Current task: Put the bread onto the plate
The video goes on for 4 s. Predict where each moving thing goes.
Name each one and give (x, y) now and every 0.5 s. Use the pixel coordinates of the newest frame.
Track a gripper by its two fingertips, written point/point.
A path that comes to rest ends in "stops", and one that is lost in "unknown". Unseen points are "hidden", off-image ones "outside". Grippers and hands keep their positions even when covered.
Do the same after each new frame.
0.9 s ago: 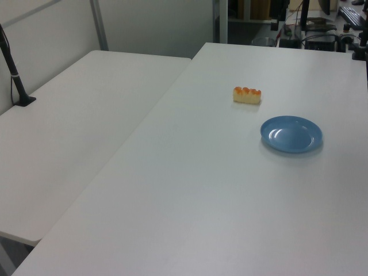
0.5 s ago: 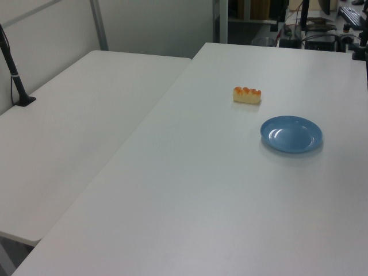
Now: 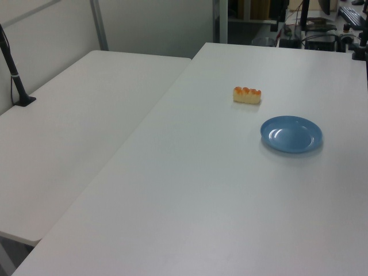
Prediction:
yellow bread: (247, 95) (247, 95) (247, 95) (247, 95) (247, 95) (248, 90) (256, 81) (278, 111) (286, 129)
gripper: (280, 22)/(273, 31) (280, 22)/(273, 31) (271, 23)/(264, 32) (252, 57)/(243, 67) (251, 88)/(244, 100) (252, 89)/(249, 96) (260, 74)/(258, 80) (284, 109)/(284, 115) (290, 113)/(292, 125)

